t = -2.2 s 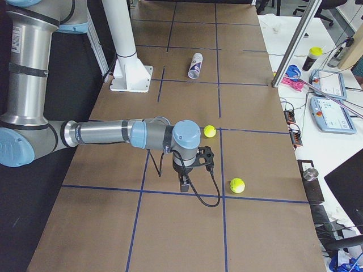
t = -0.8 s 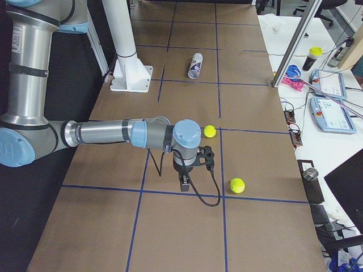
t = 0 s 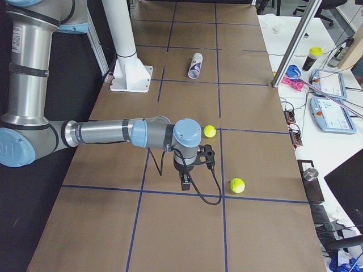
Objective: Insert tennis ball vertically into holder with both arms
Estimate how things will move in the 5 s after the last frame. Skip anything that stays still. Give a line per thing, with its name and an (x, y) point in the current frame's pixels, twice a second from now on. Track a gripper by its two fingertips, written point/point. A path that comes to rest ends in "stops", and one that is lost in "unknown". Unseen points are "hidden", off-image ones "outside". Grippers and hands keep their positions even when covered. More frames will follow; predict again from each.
robot's left gripper: outside outside (208, 3)/(202, 6) (210, 22)/(201, 24) (205, 46)/(193, 47) (202, 58)/(190, 60) (197, 64)/(185, 65) (199, 67)/(187, 68) (199, 69)/(188, 70) (200, 71)/(188, 72) (201, 71)/(190, 72)
robot's right gripper: (181, 167)/(184, 187) (181, 167)/(184, 187) (183, 166)/(186, 186) (185, 164)/(189, 184) (188, 162)/(194, 181) (189, 160)/(195, 178) (189, 160)/(195, 179) (191, 160)/(197, 179) stops

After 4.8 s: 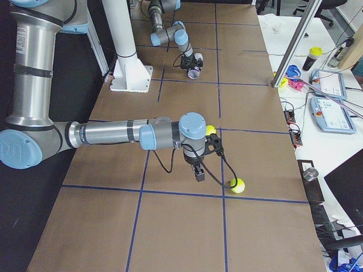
tennis ball can: (195, 66) (196, 66) (198, 65) (201, 65) (202, 65) (203, 65) (202, 66) (199, 67) stops
robot's left gripper: (200, 71)/(189, 72) (200, 71)/(191, 72) (202, 72)/(193, 74) (209, 66)/(200, 71) (214, 56)/(205, 61) (211, 56)/(203, 60) (208, 58)/(200, 62) (205, 60)/(197, 64) stops
robot's right gripper: (191, 160)/(199, 178) (191, 160)/(199, 178) (192, 159)/(199, 177) (196, 156)/(204, 173) (210, 138)/(218, 154) (216, 124)/(224, 139) (217, 115)/(223, 128) (218, 116)/(224, 128) (218, 121)/(225, 134) (214, 121)/(219, 134) (209, 125)/(214, 137)

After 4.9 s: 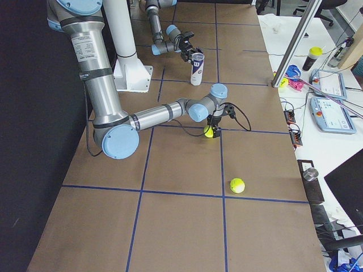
yellow tennis ball: (210, 131) (210, 131) (211, 122) (214, 91) (211, 68) (206, 56) (200, 53) hidden hidden hidden hidden
robot's right gripper: (209, 125)/(214, 137) (207, 126)/(212, 138) (208, 126)/(212, 134) (212, 94)/(215, 103) (210, 61)/(212, 70) (203, 48)/(204, 58) (199, 49)/(200, 58) (198, 47)/(200, 59) (198, 46)/(200, 58) (209, 61)/(211, 74) (230, 94)/(234, 106)

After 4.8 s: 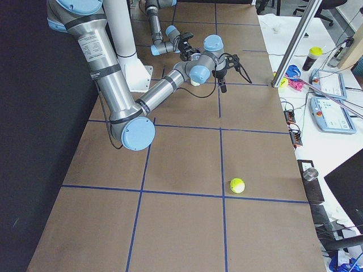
yellow tennis ball: (237, 185) (237, 185) (237, 185) (237, 185) (237, 185) (237, 185) (238, 181) (244, 164) (241, 135) (231, 96) (216, 73)
robot's right gripper: (218, 76)/(221, 88) (243, 118)/(249, 131) (253, 152)/(260, 167) (244, 169)/(251, 183) (238, 173)/(245, 187) (235, 178)/(243, 192) (234, 180)/(242, 193) (239, 173)/(245, 182) (241, 130)/(248, 139) (226, 82)/(230, 92) (206, 53)/(208, 63)

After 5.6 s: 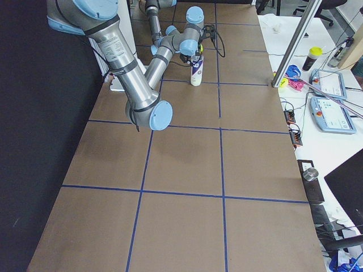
robot's left gripper: (203, 62)/(194, 66) (203, 62)/(193, 67) (203, 63)/(193, 67) (203, 63)/(193, 67) (203, 62)/(193, 66) (203, 56)/(192, 60) (204, 46)/(193, 50) (214, 37)/(205, 41) (225, 30)/(219, 35) (231, 19)/(227, 25) (224, 7)/(222, 11)
robot's right gripper: (197, 45)/(198, 55) (198, 47)/(199, 56) (198, 47)/(199, 57) (198, 45)/(199, 58) (205, 45)/(205, 59) (214, 48)/(214, 62) (221, 52)/(220, 67) (228, 70)/(228, 85) (228, 102)/(231, 118) (220, 132)/(223, 149) (213, 156)/(217, 175)

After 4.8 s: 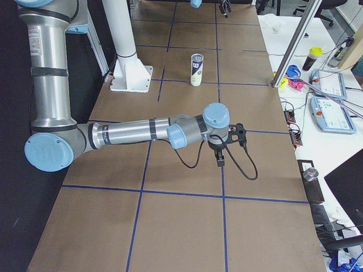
robot's left gripper: (229, 12)/(226, 17) (218, 2)/(216, 5) outside outside outside outside outside stops
robot's right gripper: (216, 146)/(220, 165) (211, 162)/(215, 181) (208, 167)/(211, 186) (201, 168)/(203, 188) (195, 167)/(197, 187) (193, 167)/(195, 187) stops

